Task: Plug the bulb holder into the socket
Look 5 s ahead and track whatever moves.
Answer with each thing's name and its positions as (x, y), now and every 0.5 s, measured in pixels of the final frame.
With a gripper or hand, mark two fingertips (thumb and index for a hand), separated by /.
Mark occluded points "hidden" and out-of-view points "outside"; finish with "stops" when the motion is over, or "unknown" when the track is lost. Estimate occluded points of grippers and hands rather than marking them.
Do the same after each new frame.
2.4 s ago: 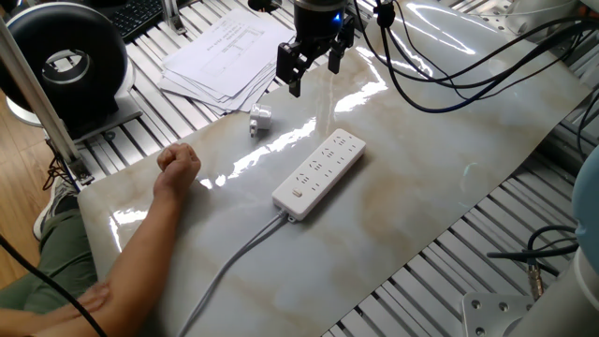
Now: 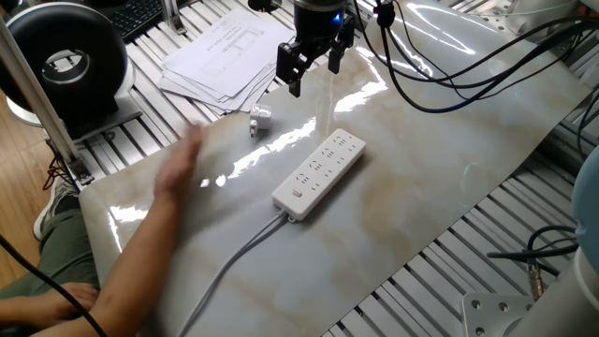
hand on the right: (195, 128)/(199, 124) (177, 135)/(167, 148) (175, 130)/(165, 134) (182, 133)/(177, 136) (180, 135)/(165, 141) (175, 135)/(146, 145) (174, 136)/(146, 146) (172, 134)/(147, 145) (165, 132)/(144, 143) (158, 130)/(142, 140) (155, 131)/(139, 142)
gripper: (296, 94)/(332, 73) (296, 94)/(332, 73) (296, 94)/(332, 73) (311, 93)/(311, 92) (304, 100)/(305, 100) (302, 102)/(303, 102) stops

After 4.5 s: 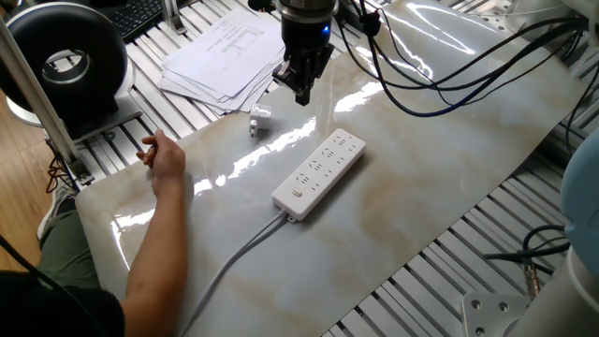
white bulb holder: (260, 118) (260, 118) (260, 118) (260, 118) (247, 120) (253, 120) (263, 119) (267, 119) stops
hand on the right: (158, 130)/(142, 140) (155, 131)/(139, 142) (200, 122)/(213, 124) (244, 125)/(261, 127) (232, 129)/(250, 126) (234, 131)/(251, 127) (240, 130)/(259, 127) (249, 129)/(264, 126) (253, 131)/(268, 130) (252, 129)/(268, 130) (254, 129)/(270, 125)
hand on the left: outside outside outside outside outside outside outside outside (65, 284)/(91, 264) (73, 287)/(96, 271) (81, 288)/(101, 276)
gripper: (301, 103)/(301, 103) (300, 103)/(300, 103) (298, 104)/(298, 104) (298, 104)/(298, 103) (300, 103)/(301, 102) (292, 100)/(302, 90) (264, 97)/(275, 85) (250, 103)/(264, 87) (238, 98)/(249, 85) (232, 93)/(242, 80) (228, 87)/(241, 74)

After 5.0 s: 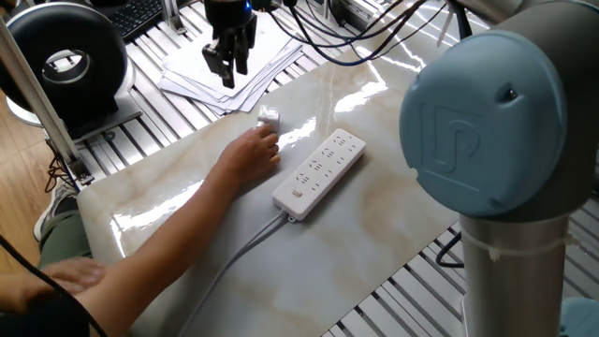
white bulb holder: (268, 119) (268, 123) (263, 124) (261, 123) (237, 118) (228, 117) (237, 112) (266, 113) (266, 111) (258, 108) (253, 109)
hand on the right: (254, 129)/(270, 125) (256, 131)/(270, 130) (256, 130)/(268, 129) (250, 132)/(268, 122) (241, 132)/(262, 124) (228, 125)/(239, 108) (236, 121)/(248, 107) (266, 119)/(276, 105) (268, 119)/(278, 108) (261, 120)/(270, 115) (256, 122)/(266, 118)
hand on the left: (81, 288)/(101, 276) (75, 298)/(98, 292) (45, 313)/(63, 308) (42, 314)/(61, 307) (40, 311)/(60, 304) (39, 301)/(58, 297) outside outside outside outside outside
gripper: (228, 87)/(241, 74) (234, 84)/(248, 69) (237, 82)/(250, 66) (238, 91)/(249, 75) (238, 96)/(248, 80) (238, 98)/(248, 82) (233, 99)/(244, 83) (232, 101)/(243, 84) (238, 104)/(249, 87) (245, 108)/(254, 90) (246, 113)/(252, 94)

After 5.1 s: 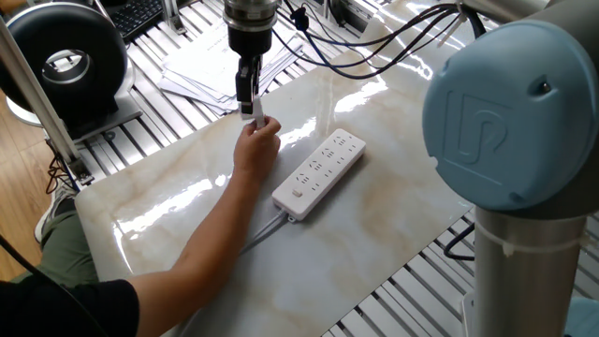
white bulb holder: (253, 110) (252, 110) (250, 104) (247, 102) (247, 102) (250, 99) (252, 90) (244, 78) (239, 73) (229, 71) (224, 70)
hand on the right: (255, 123)/(266, 118) (252, 123)/(265, 117) (247, 115)/(262, 111) (244, 115)/(260, 110) (245, 115)/(261, 110) (248, 127)/(265, 125) (247, 146)/(260, 145) (268, 217)/(283, 212) (257, 227)/(271, 227) stops
hand on the left: outside outside outside outside outside outside (45, 308)/(66, 302) (38, 293)/(52, 303) (30, 286)/(39, 298) (39, 283)/(40, 296) (40, 282)/(40, 296)
gripper: (246, 113)/(252, 95) (246, 113)/(250, 94) (246, 108)/(249, 90) (245, 112)/(248, 96) (248, 109)/(249, 105) (250, 104)/(250, 103) (252, 93)/(252, 93) (244, 82)/(244, 82) (239, 79)/(240, 78) (232, 76)/(232, 76) (223, 76)/(223, 75)

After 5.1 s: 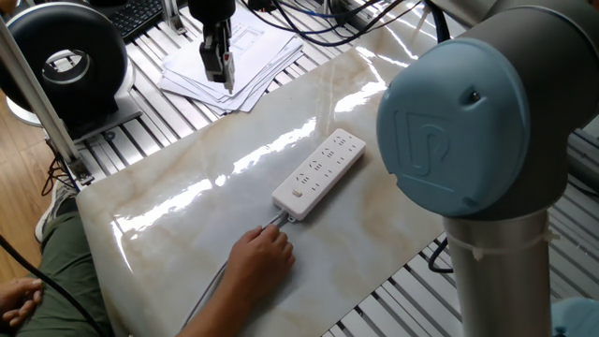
hand on the right: (259, 228)/(272, 226) (259, 228)/(272, 226) (259, 228)/(272, 226) (259, 228)/(272, 226) (259, 228)/(272, 226) (284, 212)/(297, 215) (209, 198)/(225, 205) (67, 192)/(92, 189) outside outside outside

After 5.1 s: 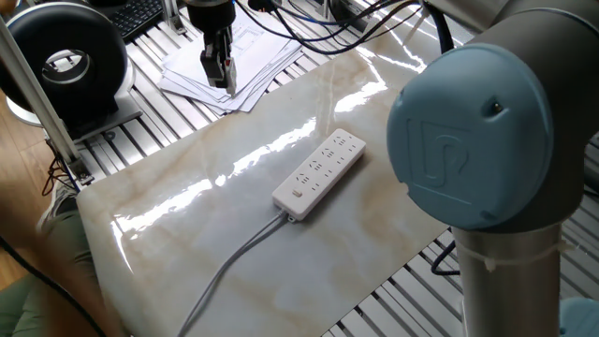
white bulb holder: (226, 75) (228, 74) (232, 72) (242, 70) (259, 75) (273, 87) (283, 96) (292, 100) (303, 102) (315, 107) (321, 111)
hand on the right: outside (146, 178)/(162, 173) (259, 204)/(274, 204) (271, 216)/(287, 212) (270, 216)/(285, 212) (271, 216)/(286, 211) (269, 216)/(286, 209) (264, 214)/(286, 201) stops
gripper: (225, 80)/(225, 80) (228, 78)/(228, 78) (229, 77)/(229, 77) (242, 71)/(242, 71) (260, 81)/(260, 81) (272, 92)/(272, 92) (277, 98)/(277, 98) (288, 103)/(288, 103) (302, 105)/(302, 105) (313, 110)/(314, 110) (318, 115)/(319, 115)

